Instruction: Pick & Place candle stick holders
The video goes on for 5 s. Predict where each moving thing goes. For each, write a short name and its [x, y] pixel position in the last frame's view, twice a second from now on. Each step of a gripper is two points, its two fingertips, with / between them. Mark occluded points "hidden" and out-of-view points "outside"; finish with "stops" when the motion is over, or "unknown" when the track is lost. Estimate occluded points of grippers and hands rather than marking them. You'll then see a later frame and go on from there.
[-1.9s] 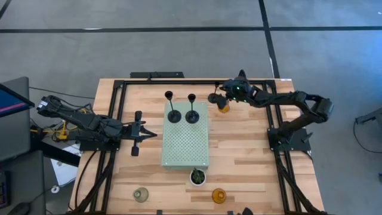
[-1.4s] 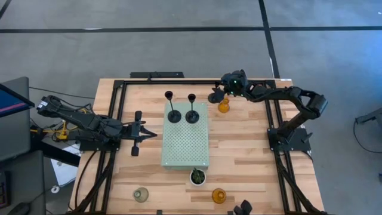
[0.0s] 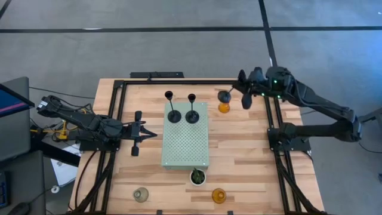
black metal candlestick holder: [227, 93] [211, 121] [195, 129] [187, 128] [192, 132] [189, 134] [184, 136] [183, 134] [182, 132] stops
robot's right gripper: [232, 87]/[232, 86] [212, 114]/[212, 114] [193, 127]/[193, 126] [184, 123]/[184, 122] [190, 128]/[190, 128] [187, 130]/[187, 129] [182, 133]/[182, 132] [180, 137]/[179, 136] [178, 133]/[177, 132] [180, 127]/[180, 126] [180, 128]/[180, 127]

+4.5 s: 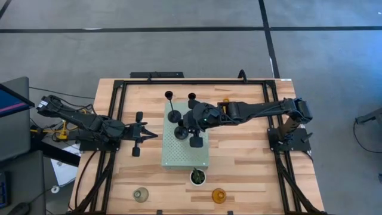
robot's left gripper: [157, 135]/[157, 136] [157, 135]/[157, 136] [157, 135]/[157, 136] [157, 135]/[157, 136] [157, 135]/[157, 136] [157, 135]/[157, 136] [157, 135]/[157, 136] [157, 135]/[157, 136] [158, 138]/[158, 139] [163, 144]/[163, 145] [167, 141]/[167, 141]
robot's right gripper: [180, 127]/[180, 126] [180, 128]/[180, 127] [182, 129]/[182, 127] [181, 129]/[180, 127] [180, 129]/[179, 125] [180, 131]/[179, 123] [182, 130]/[182, 120] [187, 132]/[186, 122] [198, 134]/[197, 126] [202, 134]/[202, 134] [200, 133]/[200, 133]

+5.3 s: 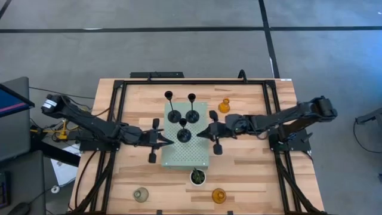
robot's left gripper: [174, 143]/[174, 143] [179, 145]/[179, 145] [181, 140]/[181, 140] [187, 138]/[187, 138] [188, 132]/[188, 132] [187, 132]/[187, 132] [173, 132]/[173, 132] [161, 125]/[161, 125] [152, 121]/[152, 122] stops
robot's right gripper: [197, 136]/[197, 136] [191, 143]/[191, 143] [189, 144]/[189, 144] [190, 144]/[190, 144] [191, 144]/[191, 144] [191, 143]/[191, 143] [202, 136]/[202, 136] [214, 124]/[214, 124] [215, 122]/[215, 122] [222, 119]/[222, 119] [224, 118]/[225, 118]

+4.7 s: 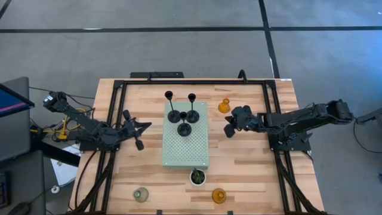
amber glass candle holder: [224, 106] [224, 106] [224, 106] [224, 106] [224, 107] [219, 113] [215, 120] [209, 128] [202, 135] [201, 136] [199, 139]
robot's right gripper: [225, 117]/[225, 117] [225, 116]/[227, 114] [224, 108]/[233, 103] [218, 105]/[227, 101] [220, 102]/[225, 100] [219, 105]/[222, 103] [216, 110]/[219, 106] [206, 124]/[208, 120] [199, 133]/[201, 129] [198, 134]/[200, 129] [196, 135]/[198, 131]

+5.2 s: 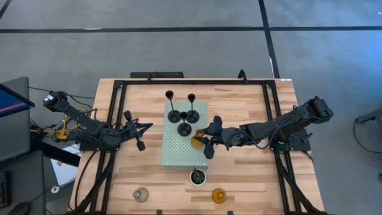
robot's right gripper: [194, 137]/[196, 133] [196, 139]/[198, 133] [195, 140]/[198, 130] [193, 138]/[196, 130] [192, 136]/[194, 128] [191, 137]/[193, 128] [189, 135]/[190, 126] [196, 134]/[196, 133] [205, 130]/[205, 130] [209, 135]/[209, 135] [205, 137]/[205, 137]

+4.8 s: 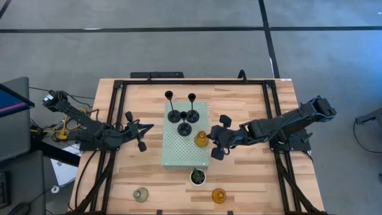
robot's left gripper: [153, 124]/[154, 125] [153, 124]/[154, 125] [153, 124]/[154, 125] [153, 124]/[154, 125] [153, 124]/[154, 125] [155, 129]/[155, 129] [157, 138]/[157, 138] [156, 143]/[156, 143] stops
robot's right gripper: [207, 137]/[207, 137] [202, 135]/[202, 135] [204, 144]/[204, 144] [200, 141]/[200, 141] [208, 146]/[208, 146] [221, 145]/[221, 145] [220, 149]/[220, 149] [218, 147]/[218, 147] [218, 144]/[218, 144] [219, 147]/[219, 147] [222, 164]/[222, 164]

